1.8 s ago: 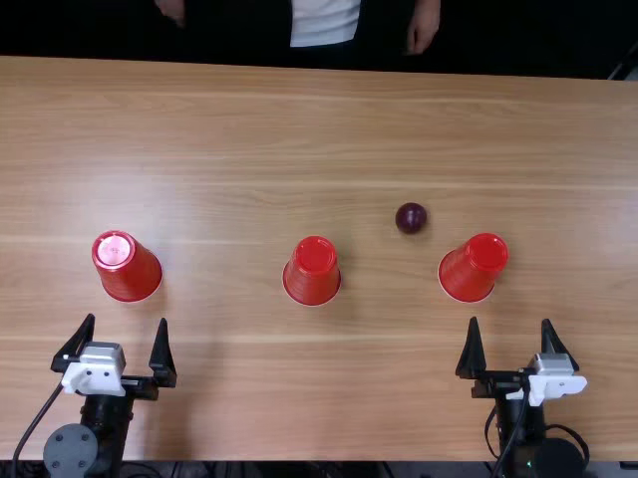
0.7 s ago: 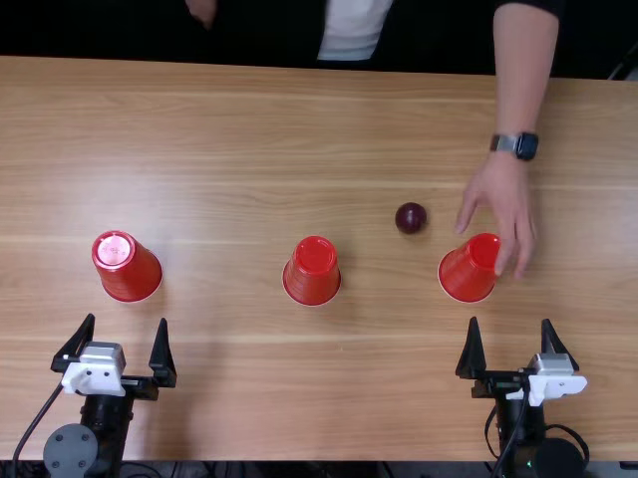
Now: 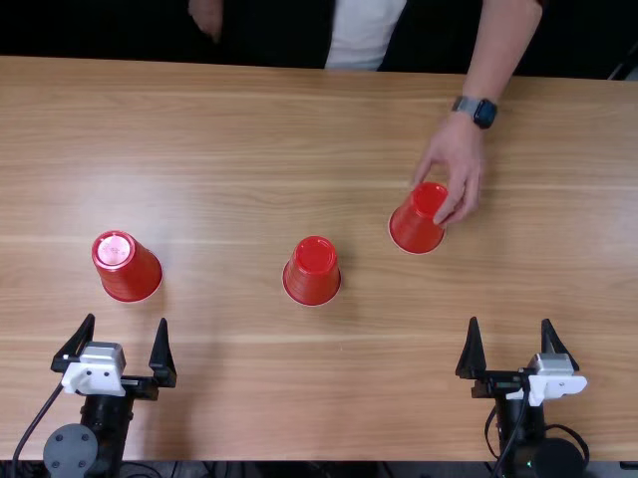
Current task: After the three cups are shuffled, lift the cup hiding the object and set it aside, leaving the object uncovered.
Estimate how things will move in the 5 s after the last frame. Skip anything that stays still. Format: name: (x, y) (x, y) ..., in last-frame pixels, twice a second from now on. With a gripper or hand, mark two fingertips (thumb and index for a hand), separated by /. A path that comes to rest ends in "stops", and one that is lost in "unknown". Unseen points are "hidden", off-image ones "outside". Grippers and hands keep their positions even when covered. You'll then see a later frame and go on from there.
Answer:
red plastic cup: (128, 267) (128, 267) (128, 267) (128, 267) (128, 267) (130, 268) (173, 293) (216, 317) (280, 335) (435, 303) (467, 269)
red plastic cup: (312, 271) (312, 271) (312, 271) (317, 276) (394, 304) (449, 269) (417, 251) (385, 233) (334, 218) (197, 234) (159, 266)
red plastic cup: (420, 218) (465, 273) (467, 275) (461, 271) (378, 231) (300, 276) stops
hand on the left: (217, 41)/(209, 36) (218, 34)/(211, 31) (242, 84)/(230, 97) (284, 225)/(306, 258) (356, 260)/(388, 290) (413, 233)/(446, 257) (341, 248)/(371, 278) (269, 264)/(296, 299) (235, 278)/(261, 316) (395, 269)/(428, 293) (406, 202)/(437, 213)
hand on the right: (414, 185)/(437, 221) (462, 240)/(487, 279) (450, 210)/(474, 246) (444, 214)/(470, 252) (379, 168)/(382, 207) (308, 205)/(298, 247) (330, 186)/(321, 227) (351, 168)/(345, 207) (347, 150)/(339, 190) (210, 164)/(189, 205) (206, 164)/(190, 201)

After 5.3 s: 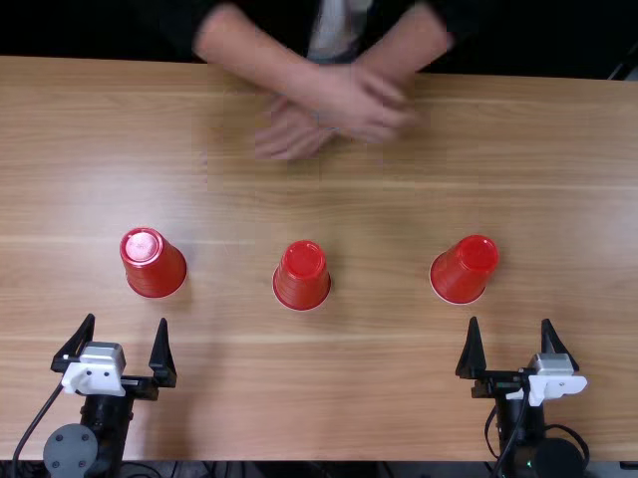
hand on the left: (361, 134)/(389, 137) (160, 31)/(150, 33) (203, 56)/(193, 59) (220, 59)/(210, 62) (222, 58)/(213, 62) (223, 58)/(214, 62) (224, 60)/(214, 63) stops
hand on the right: (267, 112)/(255, 140) (420, 27)/(419, 36) (416, 51)/(418, 56) (419, 60)/(418, 65) stops
robot's left gripper: (97, 314)/(165, 319) (97, 314)/(165, 319) (97, 314)/(165, 319) (100, 315)/(168, 321) (79, 305)/(153, 310) (50, 286)/(133, 286) (44, 293)/(128, 290) (53, 300)/(134, 296) stops
robot's right gripper: (475, 317)/(544, 317) (475, 317)/(544, 317) (475, 317)/(544, 317) (476, 316)/(546, 317) (495, 315)/(573, 316) (516, 281)/(602, 280) (497, 291)/(576, 287) (472, 309)/(544, 301) (467, 285)/(540, 274) (382, 275)/(447, 246) (299, 268)/(355, 229)

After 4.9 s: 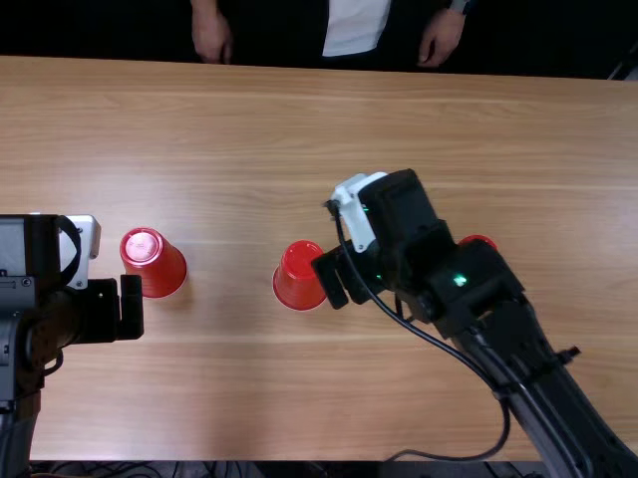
red plastic cup: (302, 276) (302, 276) (302, 276) (302, 276) (301, 280) (300, 254) (350, 271) (380, 306) (382, 329) stops
robot's left gripper: (56, 300)/(136, 295) (59, 304)/(138, 300) (60, 307)/(139, 303) (60, 307)/(139, 303) (60, 307)/(139, 303) (60, 307)/(139, 303) (61, 308)/(140, 304) (66, 315)/(143, 311) stops
robot's right gripper: (315, 267)/(373, 229) (283, 268)/(335, 230) (274, 280)/(322, 243) (273, 280)/(315, 248) (282, 283)/(310, 262) (284, 261)/(314, 237) (340, 274)/(374, 252) (374, 328)/(406, 310) (365, 332)/(401, 313) (360, 327)/(407, 301) (423, 293)/(488, 275)

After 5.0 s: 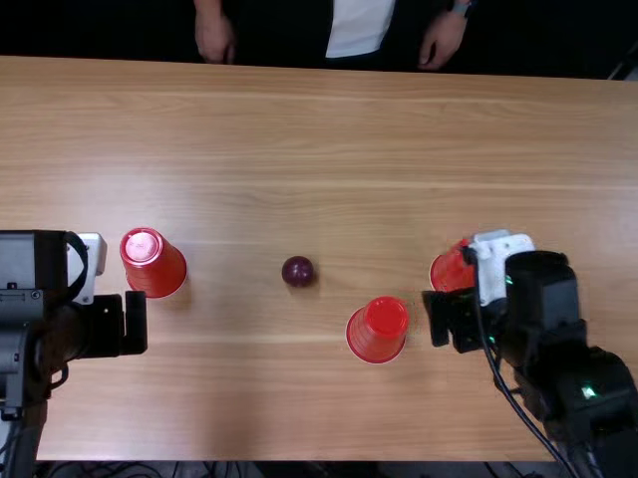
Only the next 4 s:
robot's left gripper: (63, 317)/(141, 312) (62, 340)/(140, 335) (66, 340)/(143, 337) (76, 348)/(149, 347) (87, 334)/(158, 337) (90, 309)/(161, 316) (98, 314)/(165, 320) stops
robot's right gripper: (423, 293)/(488, 275) (473, 327)/(548, 319) (503, 362)/(582, 365) (491, 383)/(566, 386) (497, 360)/(574, 364) (504, 317)/(582, 322) (476, 317)/(546, 319) stops

